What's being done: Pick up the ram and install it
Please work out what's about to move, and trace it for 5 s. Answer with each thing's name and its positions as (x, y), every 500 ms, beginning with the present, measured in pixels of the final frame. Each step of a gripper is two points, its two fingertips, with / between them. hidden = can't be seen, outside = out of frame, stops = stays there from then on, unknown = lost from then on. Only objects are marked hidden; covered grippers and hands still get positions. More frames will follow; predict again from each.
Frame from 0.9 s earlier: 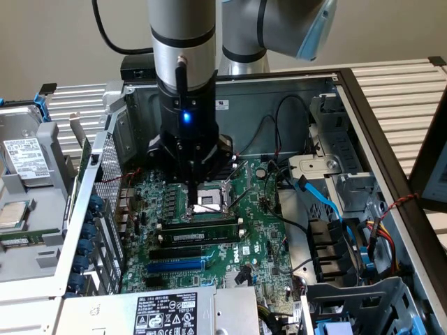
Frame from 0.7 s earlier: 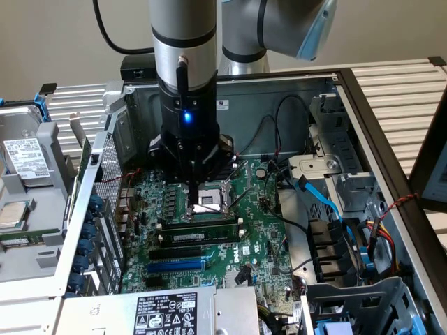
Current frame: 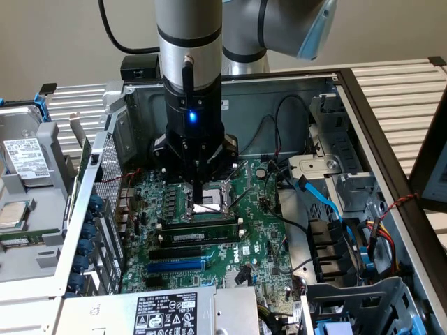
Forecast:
black robot gripper: (196, 203)/(200, 203) (199, 203)/(203, 203) (203, 204)/(207, 204) (207, 205)/(211, 205) (211, 207)/(215, 207) (215, 208)/(220, 208) (219, 210)/(223, 210) (222, 212)/(226, 212) (224, 214)/(229, 214) (227, 216)/(231, 216) (228, 221)/(232, 221)

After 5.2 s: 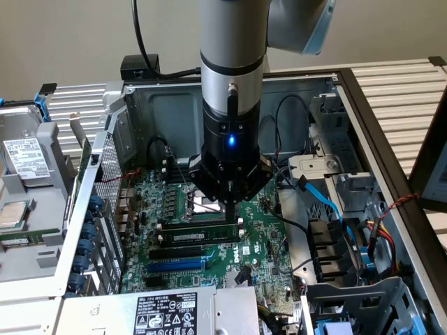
black robot gripper: (228, 223)/(233, 223) (229, 225)/(233, 225) (229, 227)/(233, 227) (229, 228)/(233, 228) (228, 229)/(232, 229) (228, 231)/(232, 231) (228, 231)/(232, 231) (227, 232)/(232, 232) (226, 232)/(231, 232) (218, 223)/(222, 223) (206, 216)/(210, 216)

